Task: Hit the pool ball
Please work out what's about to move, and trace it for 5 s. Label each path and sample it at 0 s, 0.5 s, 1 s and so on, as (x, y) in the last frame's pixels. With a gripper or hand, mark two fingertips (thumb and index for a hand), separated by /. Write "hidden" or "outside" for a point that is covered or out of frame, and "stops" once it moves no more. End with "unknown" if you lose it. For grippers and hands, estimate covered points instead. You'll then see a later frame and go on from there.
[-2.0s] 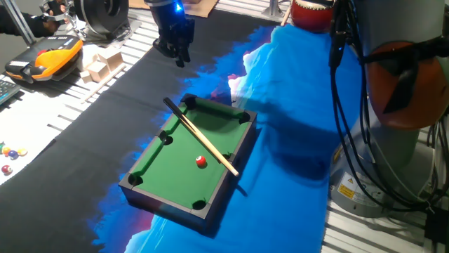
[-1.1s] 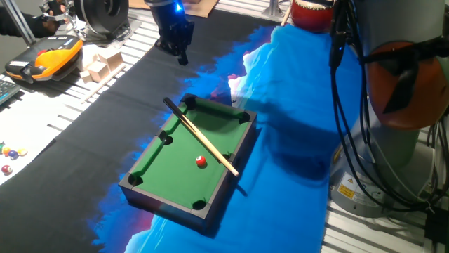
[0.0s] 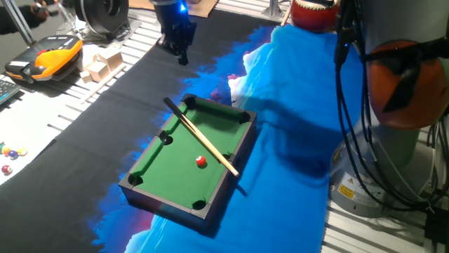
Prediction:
human hand: (44, 9)/(48, 13) outside outside outside (30, 3)/(34, 6) (31, 4)/(35, 7) (32, 6)/(36, 10) (33, 9)/(38, 13) stops
gripper: (183, 63)/(183, 63) (184, 63)/(184, 63) (183, 63)/(183, 63) (179, 65)/(180, 65) (168, 78)/(177, 74) (167, 96)/(182, 89) (168, 111)/(183, 103) (172, 116)/(186, 109) (173, 118)/(187, 111) (173, 119)/(187, 112) (175, 119)/(184, 114)

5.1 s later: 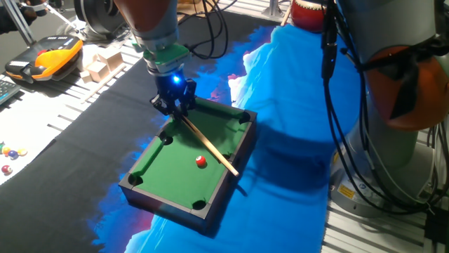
wooden cue with black handle: (201, 136) (201, 136) (201, 136) (204, 135) (202, 126) (200, 115) (196, 105) (192, 103) (192, 95) (195, 93) (196, 96)
gripper: (176, 119)/(184, 114) (176, 119)/(184, 114) (176, 119)/(184, 114) (177, 118)/(183, 114) (178, 112)/(182, 109) (177, 96)/(182, 93) (177, 82)/(183, 80) (180, 77)/(186, 75) (185, 70)/(191, 69) (189, 65)/(195, 64) (190, 66)/(196, 65)

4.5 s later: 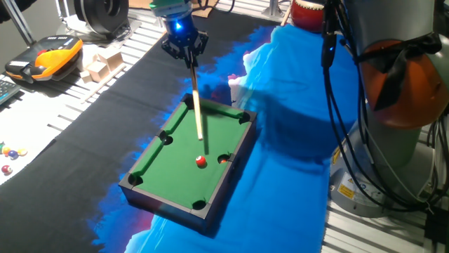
wooden cue with black handle: (195, 93) (196, 96) (197, 99) (196, 109) (195, 122) (192, 126) (195, 122) (196, 126) (195, 132) (192, 137) (189, 138)
red pool ball: (201, 162) (201, 162) (201, 162) (202, 166) (203, 172) (202, 176) (203, 176) (201, 180) (199, 187) (196, 194) hidden
gripper: (189, 65)/(195, 64) (190, 66)/(196, 65) (191, 70)/(197, 68) (191, 73)/(197, 72) (194, 88)/(200, 87) (188, 89)/(194, 88) (188, 88)/(194, 87) (188, 90)/(194, 88) (188, 96)/(194, 95) (186, 100)/(192, 98) (184, 100)/(190, 99)

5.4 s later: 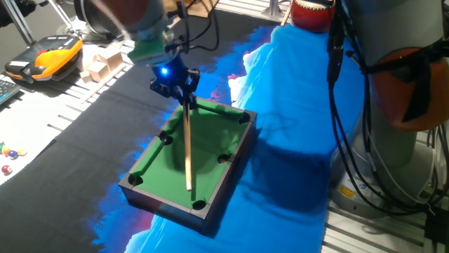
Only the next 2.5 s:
gripper: (183, 101)/(189, 100) (184, 101)/(190, 100) (185, 102)/(191, 100) (187, 101)/(192, 100) (183, 102)/(195, 99) (182, 93)/(191, 91)

